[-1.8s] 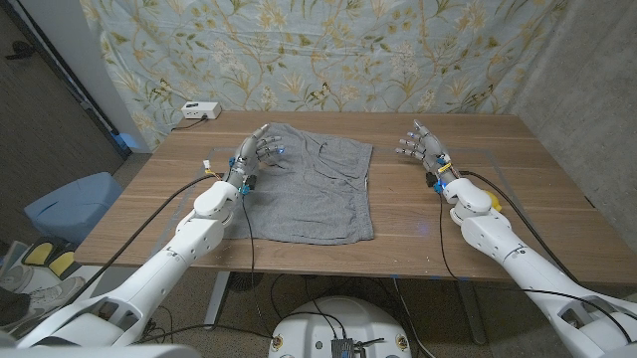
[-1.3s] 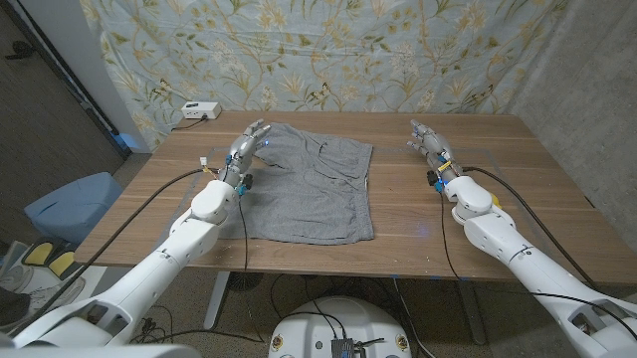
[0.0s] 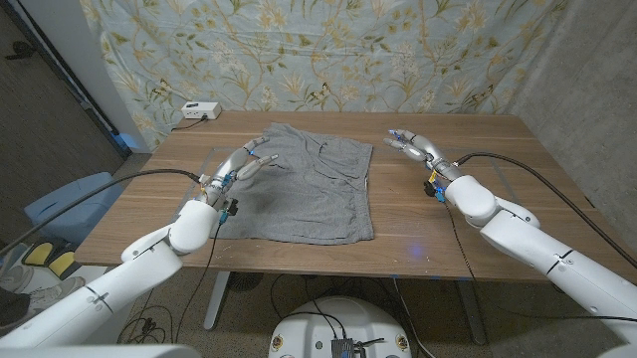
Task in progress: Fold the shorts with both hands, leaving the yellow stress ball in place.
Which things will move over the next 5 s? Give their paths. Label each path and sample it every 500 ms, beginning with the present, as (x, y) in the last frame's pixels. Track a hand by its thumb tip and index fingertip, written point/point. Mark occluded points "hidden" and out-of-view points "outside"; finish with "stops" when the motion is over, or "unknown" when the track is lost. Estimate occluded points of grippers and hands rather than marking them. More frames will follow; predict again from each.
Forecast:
left robot hand: (278, 155)/(269, 138) (273, 171)/(264, 151) (266, 187)/(257, 164) (257, 201)/(248, 177) (251, 212)/(243, 188) (246, 222)/(240, 197) (244, 225)/(239, 200) (244, 226)/(239, 201) (244, 225)/(239, 200) (244, 225)/(238, 200) (241, 230)/(237, 202)
right robot hand: (384, 140)/(389, 131) (374, 154)/(378, 142) (367, 168)/(369, 153) (363, 184)/(361, 167) (361, 198)/(357, 180) (358, 212)/(356, 192) (356, 228)/(352, 203) (354, 239)/(348, 208) (354, 239)/(344, 211) (349, 230)/(338, 216) (345, 221)/(337, 212)

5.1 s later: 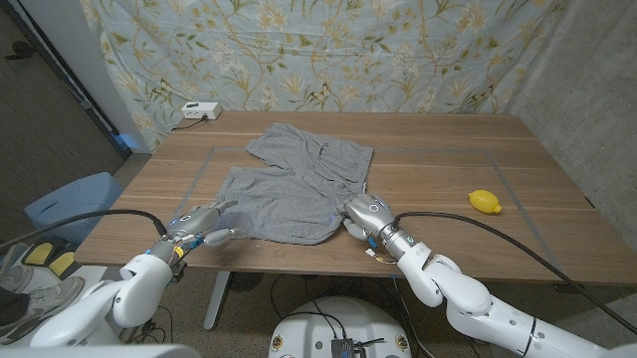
gray shorts: (298, 188) (296, 186) (295, 185) (295, 184) (296, 181) (298, 179) (299, 174) (297, 171) (294, 166) (294, 157) (294, 151)
left robot hand: (240, 231)/(237, 202) (233, 242)/(235, 211) (227, 243)/(232, 213) (225, 231)/(232, 215) (228, 221)/(232, 207) (233, 209)/(235, 198) (233, 188)/(235, 179) (227, 164)/(230, 154) (216, 142)/(220, 133) (215, 123)/(218, 114) (220, 109)/(223, 100)
right robot hand: (344, 219)/(336, 211) (343, 208)/(337, 200) (345, 203)/(339, 193) (349, 200)/(342, 190) (351, 198)/(344, 187) (354, 194)/(348, 183) (362, 184)/(354, 173) (374, 175)/(364, 163) (383, 166)/(373, 154) (384, 156)/(375, 144) (381, 147)/(373, 135)

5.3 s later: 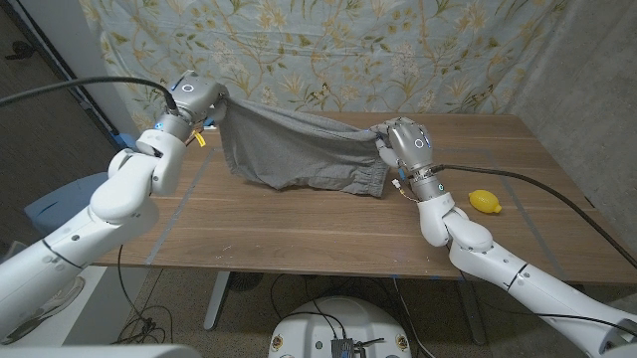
gray shorts: (295, 148) (299, 150) (304, 152) (308, 155) (311, 159) stops
left robot hand: (223, 102)/(227, 94) (231, 104)/(235, 95) (242, 107)/(245, 98) (251, 111)/(254, 101) (256, 117)/(260, 106) (254, 125)/(255, 109) (254, 131)/(254, 114) (264, 141)/(267, 126) (275, 151)/(277, 137) (278, 160)/(281, 146) (281, 165)/(282, 152)
right robot hand: (378, 141)/(370, 130) (375, 139)/(368, 128) (372, 138)/(366, 127) (370, 138)/(363, 127) (367, 141)/(359, 128) (366, 147)/(358, 131) (367, 151)/(360, 137) (364, 156)/(358, 141) (355, 169)/(352, 149) (354, 183)/(350, 158) (356, 185)/(350, 163)

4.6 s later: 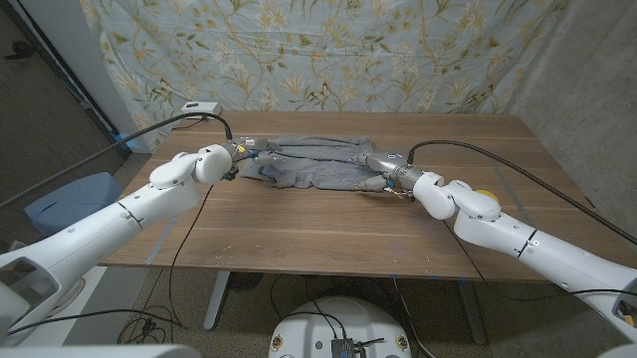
gray shorts: (313, 163) (312, 163) (311, 162) (311, 162) (305, 161) (299, 161) (293, 160) (290, 158) (288, 157) (286, 155) (282, 155)
left robot hand: (279, 162)/(282, 148) (281, 166)/(282, 152) (283, 170)/(282, 157) (286, 174)/(283, 161) stops
right robot hand: (354, 186)/(349, 160) (356, 185)/(350, 164) (358, 184)/(351, 168) (359, 183)/(351, 172) (348, 171)/(340, 163) (337, 159)/(329, 154) (324, 147)/(318, 144) (310, 139)/(303, 135) (299, 132)/(292, 128) (287, 126)/(281, 121) (271, 128)/(264, 123)

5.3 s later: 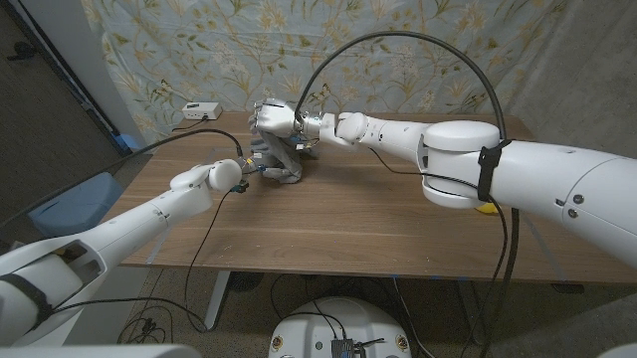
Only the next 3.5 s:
left robot hand: (288, 174)/(286, 160) (289, 175)/(287, 162) (288, 174)/(286, 161) (287, 169)/(284, 155) (289, 162)/(284, 148) (293, 152)/(287, 135) (292, 136)/(286, 119) (289, 122)/(285, 108)
right robot hand: (259, 132)/(252, 127) (258, 129)/(243, 115) (263, 122)/(247, 103) (271, 115)/(258, 96) (278, 111)/(265, 93) (290, 106)/(276, 88) (307, 99)/(307, 79) (319, 84)/(323, 68)

